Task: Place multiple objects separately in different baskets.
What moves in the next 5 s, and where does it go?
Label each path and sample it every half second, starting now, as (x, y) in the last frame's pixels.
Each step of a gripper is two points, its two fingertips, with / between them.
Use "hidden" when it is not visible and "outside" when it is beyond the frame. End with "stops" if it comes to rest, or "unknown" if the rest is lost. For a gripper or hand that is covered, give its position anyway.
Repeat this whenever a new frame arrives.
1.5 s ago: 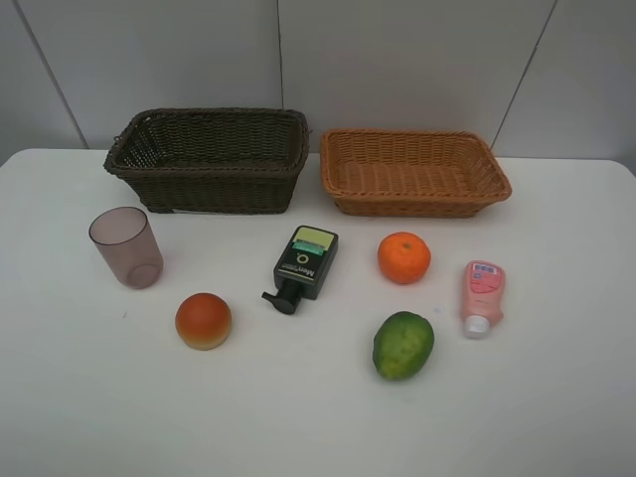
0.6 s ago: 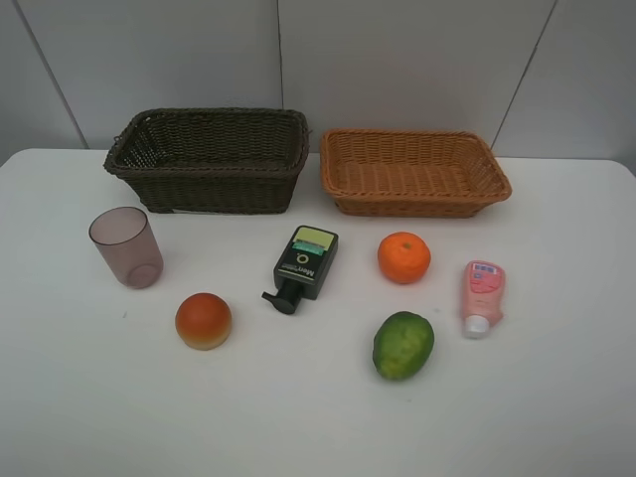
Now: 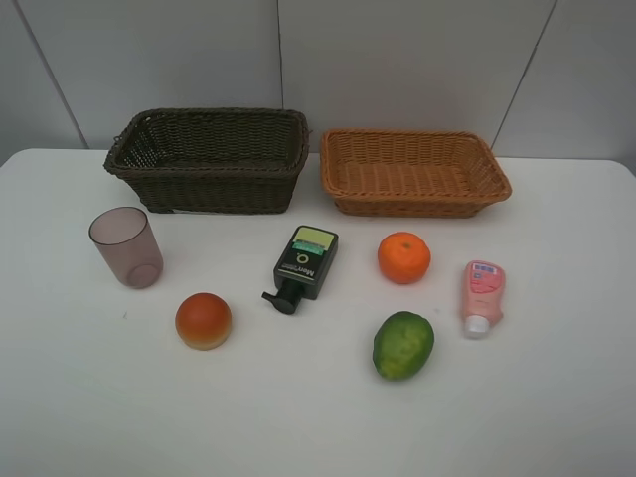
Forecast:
right gripper: outside outside (586, 271)/(634, 277) (513, 256)/(571, 250) (410, 236)/(481, 217) (376, 234)/(447, 224) (365, 231)/(438, 231) (370, 241)/(440, 239) (371, 250)/(439, 249) (369, 261)/(436, 260) (371, 262)/(433, 260)

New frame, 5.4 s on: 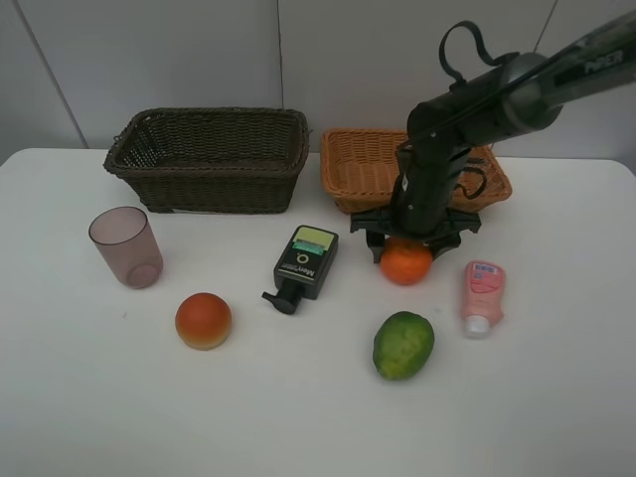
orange: (405, 258) (410, 258) (421, 230) (407, 186) (394, 142) (387, 153) (381, 164) (373, 171) stops
right gripper: (377, 262)/(432, 259) (381, 262)/(436, 259) (389, 241)/(448, 227) (376, 196)/(433, 182) (364, 152)/(418, 137) (358, 159)/(412, 146) (352, 165)/(405, 155) (359, 154)/(419, 144) (370, 200)/(440, 195) (376, 247)/(456, 250) (365, 289)/(449, 310)

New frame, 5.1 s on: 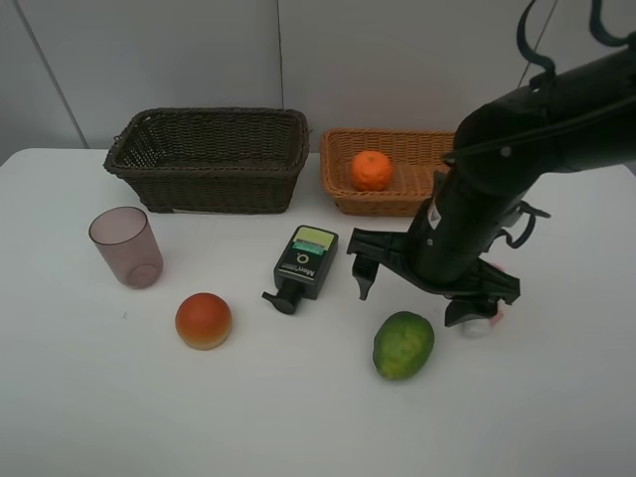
green mango: (403, 345) (403, 345) (403, 345) (404, 345) (404, 346) (404, 346) (394, 307) (389, 219) (403, 150) (418, 132) (433, 136)
right gripper: (363, 299)/(447, 325) (368, 327)/(451, 351) (364, 334)/(445, 358) (365, 341)/(441, 365) (373, 343)/(432, 362) (373, 343)/(433, 361) (361, 310)/(423, 314) (357, 230)/(416, 215) (374, 160)/(426, 142) (392, 138)/(438, 127) (411, 141)/(452, 136)

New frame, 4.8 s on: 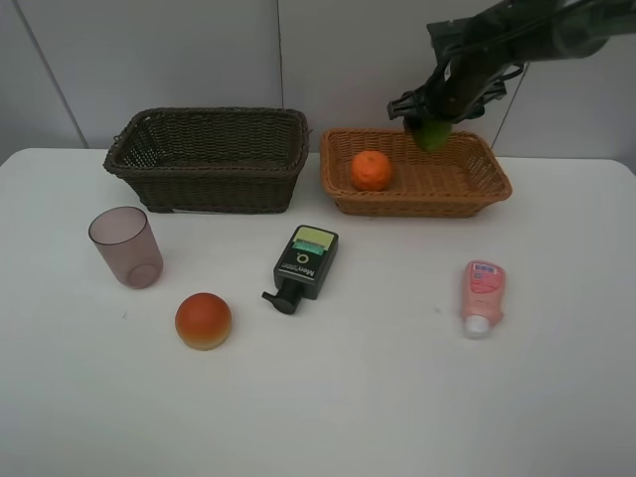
green mango: (431, 129) (435, 147) (438, 163) (447, 164) (450, 165) (450, 165) (450, 165) (450, 165) (450, 165) (450, 165) hidden
pink bottle with white cap: (482, 297) (482, 297) (482, 297) (482, 297) (482, 297) (482, 297) (482, 297) (482, 297) (480, 299) (481, 300) (449, 257)
right gripper: (408, 134)/(450, 129) (414, 151)/(454, 145) (407, 153)/(465, 145) (425, 156)/(486, 153) (439, 207)/(508, 202) (450, 269)/(522, 267) (449, 289)/(520, 289) (445, 301)/(514, 302) (454, 299)/(498, 299) (455, 300)/(499, 300) (423, 262)/(468, 255)

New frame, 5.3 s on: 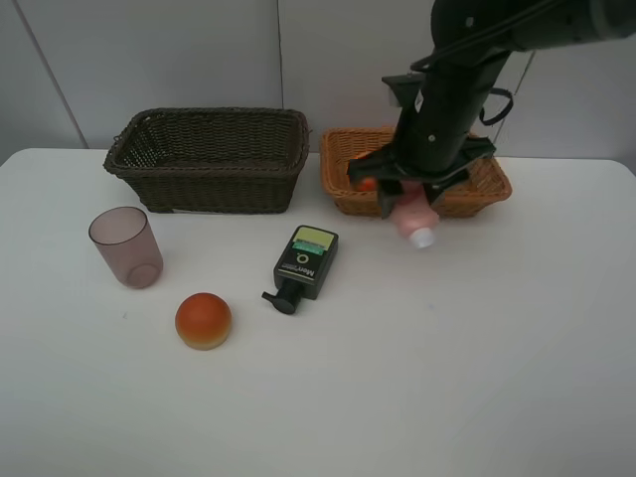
pink bottle with white cap: (412, 208) (339, 149) (266, 90) (233, 87) (246, 139) (250, 166) (242, 170) stops
right gripper: (385, 218)/(431, 204) (317, 162)/(352, 145) (250, 107)/(272, 87) (219, 104)/(235, 83) (230, 145)/(248, 124) (234, 147)/(258, 124) (244, 126)/(281, 114) (284, 130)/(336, 131) (304, 180)/(364, 182) (321, 236)/(389, 234) (451, 223)/(521, 214)

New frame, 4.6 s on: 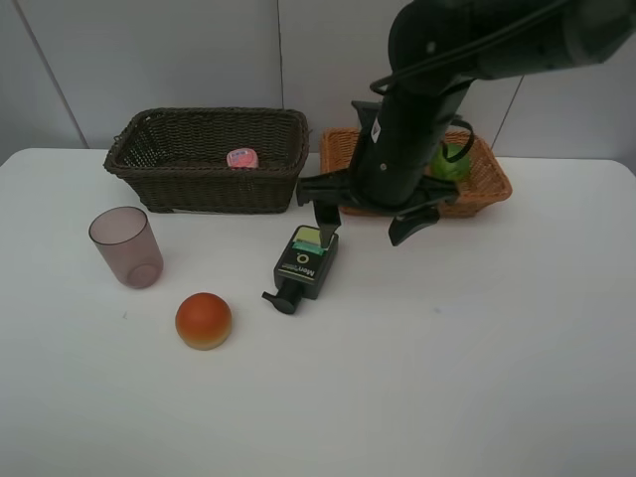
right gripper: (325, 247)/(394, 244) (483, 216)/(553, 207) outside outside outside outside outside outside outside outside outside

